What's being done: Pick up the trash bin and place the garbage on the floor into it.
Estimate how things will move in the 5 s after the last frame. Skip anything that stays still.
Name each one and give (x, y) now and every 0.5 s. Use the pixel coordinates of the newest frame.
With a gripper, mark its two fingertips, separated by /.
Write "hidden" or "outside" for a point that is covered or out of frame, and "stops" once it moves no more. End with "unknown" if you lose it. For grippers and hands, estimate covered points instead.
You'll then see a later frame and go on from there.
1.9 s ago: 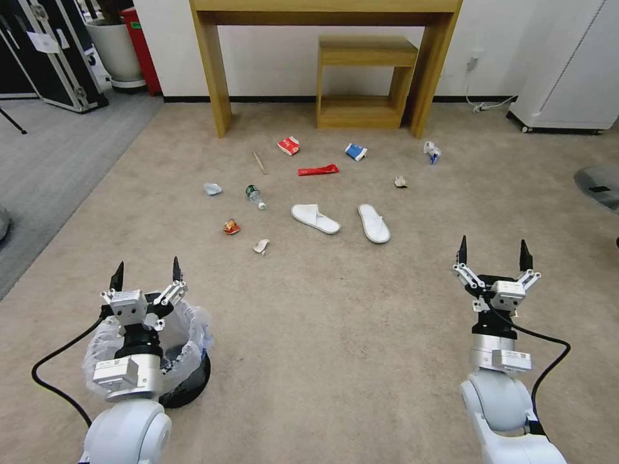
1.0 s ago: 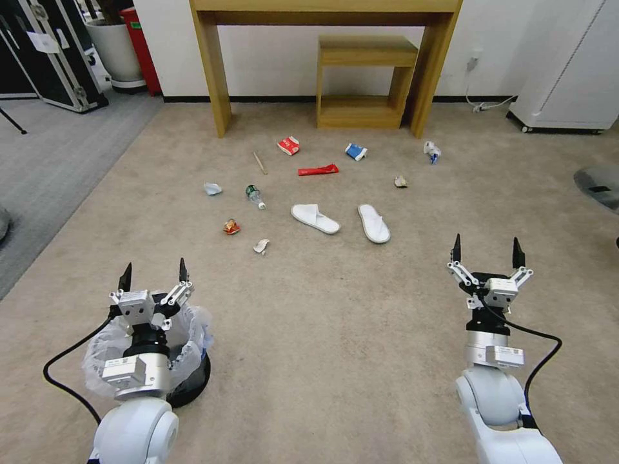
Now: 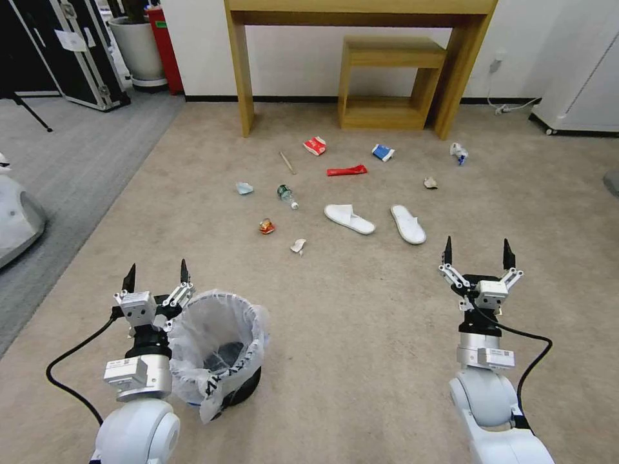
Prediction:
trash bin with plastic liner: (216, 352) (213, 353) (211, 353) (209, 356) (204, 371) (197, 394) (195, 398) stops
crumpled white paper: (299, 246) (297, 246) (295, 246) (294, 248) (294, 255) (293, 264) stops
crushed orange can: (267, 226) (265, 227) (263, 227) (262, 228) (261, 234) (260, 243) stops
robot's left gripper: (136, 269)/(184, 263) (136, 271)/(183, 264) (137, 273)/(184, 266) (139, 276)/(186, 268) (142, 278)/(188, 270) (136, 281)/(183, 273) (120, 292)/(171, 283) (100, 335)/(155, 317) (84, 381)/(143, 360) (112, 386)/(168, 371) (129, 394)/(181, 383)
robot's right gripper: (508, 243)/(451, 240) (510, 241)/(452, 237) (507, 241)/(451, 237) (494, 242)/(439, 240) (492, 241)/(437, 239) (490, 243)/(436, 240) (477, 251)/(426, 249) (474, 254)/(424, 252) (471, 260)/(421, 258) stops

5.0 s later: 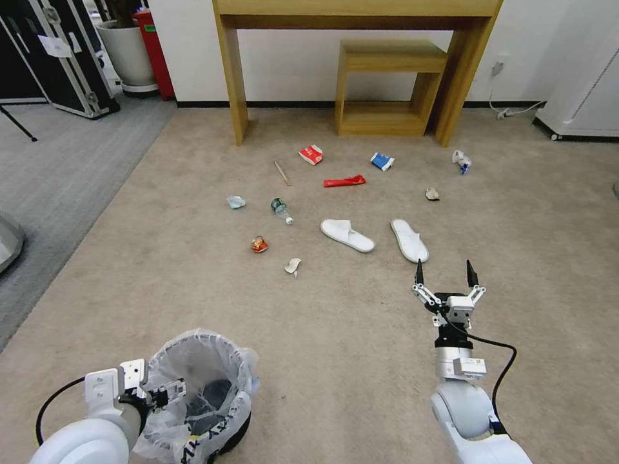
trash bin with plastic liner: (194, 398) (195, 398) (196, 398) (204, 398) (208, 396) (208, 387) (220, 371) (225, 362) (217, 370) (215, 373) (216, 375)
crumpled white paper: (293, 266) (293, 266) (293, 266) (293, 266) (293, 266) (293, 266) (293, 266) (293, 266) (293, 275) (292, 288) (292, 305)
crushed orange can: (259, 245) (259, 245) (259, 245) (259, 245) (259, 245) (259, 245) (259, 245) (259, 245) (258, 252) (257, 263) (255, 278)
robot's left gripper: (129, 394)/(181, 383) (126, 388)/(176, 374) (132, 393)/(179, 377) (152, 395)/(175, 386) (160, 393)/(167, 390) (160, 373)/(160, 373) (170, 359)/(171, 359) (180, 350)/(180, 350) (172, 357)/(172, 357) (170, 361)/(170, 361) (170, 363)/(170, 363)

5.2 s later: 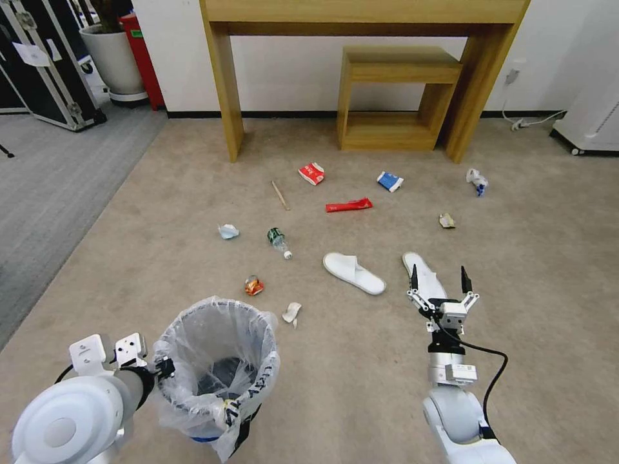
trash bin with plastic liner: (217, 376) (217, 377) (217, 378) (217, 383) (216, 389) (215, 390) (217, 390) (219, 390) (221, 390) (221, 392) (221, 395)
crumpled white paper: (292, 313) (291, 349) (290, 378) (300, 375) (353, 376) (386, 377) (386, 383) (387, 390) (387, 396) (391, 414) (393, 424)
crushed orange can: (253, 285) hidden hidden hidden (305, 339) (336, 340) (335, 346) (335, 352) (335, 358) (336, 372) (337, 380)
robot's left gripper: (171, 364)/(171, 364) (171, 365)/(171, 365) (172, 366)/(172, 365) (171, 371)/(171, 371) (169, 378)/(170, 378) (168, 380)/(169, 380) (175, 378)/(176, 378) (176, 379)/(177, 379) (176, 379)/(176, 379) (176, 382)/(176, 381) (175, 386)/(175, 386)

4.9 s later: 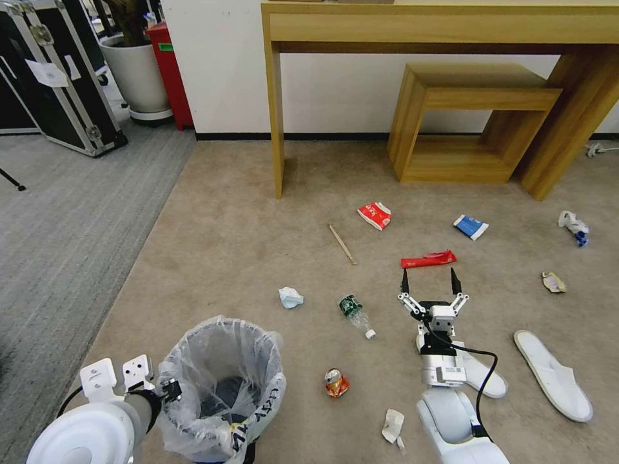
trash bin with plastic liner: (221, 394) (221, 396) (221, 398) (221, 403) (221, 407) (222, 412) (221, 409) (221, 408) (223, 408) stops
crumpled white paper: (394, 427) (392, 414) stops
robot's left gripper: (176, 385)/(176, 385) (173, 388)/(174, 388) (174, 390)/(174, 390) (176, 394)/(176, 394) (174, 403)/(174, 403) (176, 407)/(177, 407) (175, 406)/(175, 406) (176, 407)/(177, 407) (177, 408)/(177, 408) (178, 409)/(178, 409) (183, 407)/(183, 407)
robot's right gripper: (455, 270)/(407, 270) (452, 270)/(405, 270) (458, 271)/(410, 270) (454, 300)/(409, 298) (461, 362)/(419, 360) (446, 399)/(406, 387) (446, 390)/(407, 389) (428, 389)/(395, 398) (415, 403)/(381, 407) (410, 409)/(377, 414) (403, 406)/(371, 410)

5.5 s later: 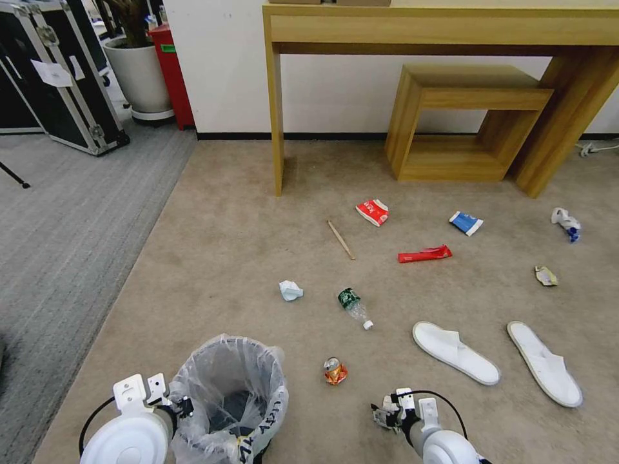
trash bin with plastic liner: (228, 406) (233, 404) (233, 405) (230, 405) (228, 400) (239, 366) (247, 345) (251, 340) stops
crumpled white paper: (390, 414) (392, 414) (394, 412) (395, 391) (374, 291) (329, 281) (290, 287) (275, 315) (273, 349) (276, 353) (276, 347)
robot's left gripper: (183, 407)/(183, 407) (187, 407)/(187, 407) (187, 410)/(188, 410) (183, 410)/(183, 409) (182, 400)/(182, 400) (194, 362)/(194, 361) (210, 339)/(210, 339) (212, 334)/(212, 334) stops
robot's right gripper: (401, 408)/(372, 411) (404, 406)/(377, 408) (395, 407)/(387, 408) (393, 404)/(393, 404) (372, 292)/(371, 292) (326, 282)/(326, 282) (278, 277)/(278, 277) (269, 305)/(268, 305) (273, 301)/(260, 317) (308, 233)/(280, 253) (340, 275)/(314, 285)

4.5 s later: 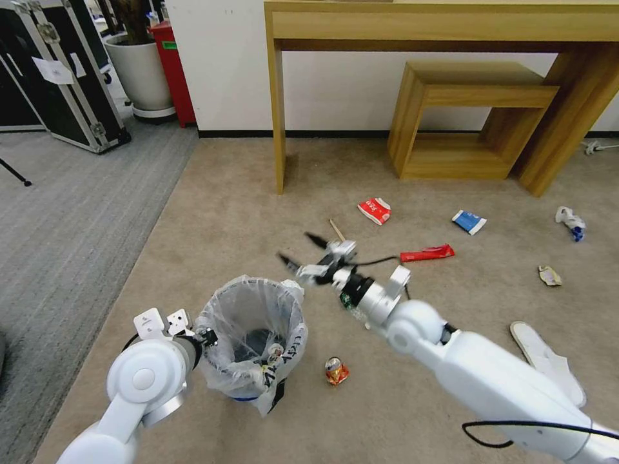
trash bin with plastic liner: (251, 342) (252, 337) (253, 339) (255, 343) (257, 346) (258, 347) (259, 348) (261, 348) (264, 350) stops
crumpled white paper: (276, 353) (276, 347) (276, 349) (276, 354) (278, 356) (279, 357) (280, 359) (282, 358) (285, 360) stops
robot's left gripper: (211, 338)/(212, 338) (212, 334)/(212, 334) (211, 335)/(211, 335) (215, 339)/(215, 339) (217, 342)/(217, 342) (218, 343)/(218, 343) (218, 342)/(218, 342) (220, 340)/(220, 340) (222, 344)/(222, 344) stops
robot's right gripper: (308, 233)/(280, 253) (340, 275)/(314, 285) (356, 331)/(330, 343) (357, 347)/(330, 359) (349, 356)/(323, 369) (343, 361)/(317, 375) (340, 365)/(314, 380) (345, 366)/(319, 381) (348, 368)/(322, 383) (342, 366)/(324, 376) (340, 361)/(323, 372)

